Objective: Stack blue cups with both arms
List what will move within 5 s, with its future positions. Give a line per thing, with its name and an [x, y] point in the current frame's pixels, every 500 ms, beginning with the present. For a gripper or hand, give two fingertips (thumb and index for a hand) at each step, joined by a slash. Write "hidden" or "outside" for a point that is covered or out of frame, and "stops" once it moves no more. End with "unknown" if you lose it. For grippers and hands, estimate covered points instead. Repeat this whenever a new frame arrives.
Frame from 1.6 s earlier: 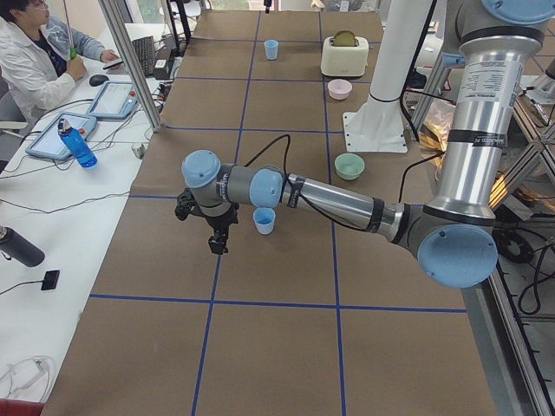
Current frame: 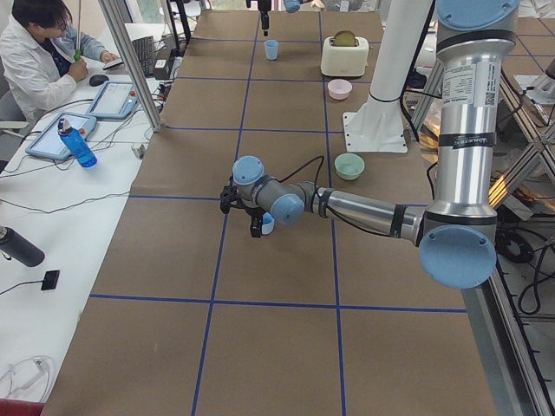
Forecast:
light blue cup: [265, 221] [265, 221] [264, 220] [262, 213] [255, 185] [252, 161] [254, 141] [257, 124] [261, 122] stops
robot's left gripper: [259, 234]/[262, 211] [264, 232]/[267, 212] [265, 231]/[267, 218] [264, 223]/[264, 222] [253, 197]/[253, 196] [249, 161]/[249, 161] [251, 141]/[251, 140] [255, 128]/[255, 128] [260, 124]/[260, 124] stops
robot's right gripper: [265, 35]/[263, 29] [267, 36]/[265, 30] [267, 36]/[265, 30] [267, 36]/[265, 30] [267, 36]/[265, 30] [268, 36]/[266, 30] [270, 38]/[268, 32] [272, 40]/[270, 35] [272, 42]/[269, 36] [272, 44]/[270, 38] [271, 45]/[270, 43]

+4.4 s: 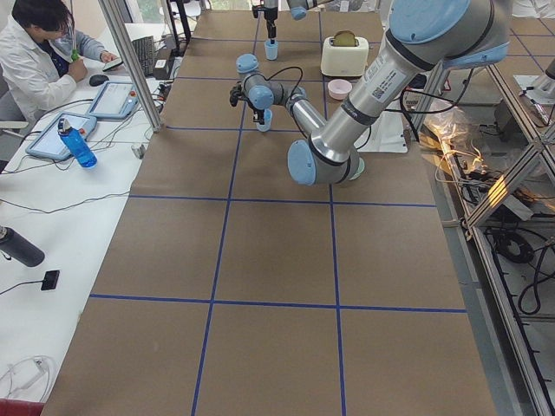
light blue cup: [271, 49] [271, 50] [270, 51] [268, 51] [263, 48] [259, 45] [258, 53] [261, 66] [263, 80] [264, 94] [264, 107]
robot's left gripper: [262, 124]/[262, 124] [262, 125]/[262, 124] [261, 126]/[262, 120] [255, 126]/[259, 110] [246, 129]/[251, 111] [229, 146]/[235, 127] [208, 168]/[218, 148] [203, 199]/[215, 178] [207, 222]/[220, 200] stops
robot's right gripper: [272, 43]/[270, 38] [271, 45]/[270, 43] [269, 45]/[269, 44] [267, 45]/[267, 44] [265, 45]/[265, 44] [258, 40]/[258, 40] [254, 38]/[254, 37] [258, 55]/[258, 55] [264, 75]/[264, 75] [267, 90]/[267, 89] [263, 99]/[263, 99]

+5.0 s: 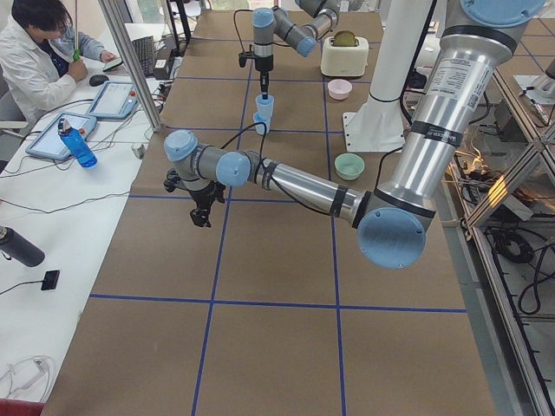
light blue cup: [265, 107] [262, 108] [260, 108] [258, 109] [259, 109] [260, 113] [261, 117] stops
human hand on the left: [78, 60]/[83, 62] [77, 59]/[83, 61] [77, 57]/[83, 61] [74, 54]/[80, 57] [59, 39]/[66, 38] [65, 44]/[71, 45] [71, 49]/[76, 51] [76, 53]/[81, 56] stops
robot's left gripper: [209, 226]/[222, 204] [209, 226]/[222, 204] [209, 226]/[222, 204] [209, 226]/[222, 204] [209, 226]/[222, 204] [209, 226]/[222, 204] [209, 225]/[222, 203] [207, 224]/[220, 202] [203, 226]/[216, 203] [202, 245]/[216, 220] [206, 266]/[219, 238]
robot's right gripper: [263, 99]/[263, 99] [261, 99]/[261, 99] [258, 100]/[258, 99] [256, 101]/[257, 100] [257, 101]/[258, 100] [258, 101]/[258, 100] [258, 102]/[258, 100] [255, 97]/[256, 91] [240, 66]/[241, 58] [238, 40]/[239, 31] [246, 19]/[248, 11]

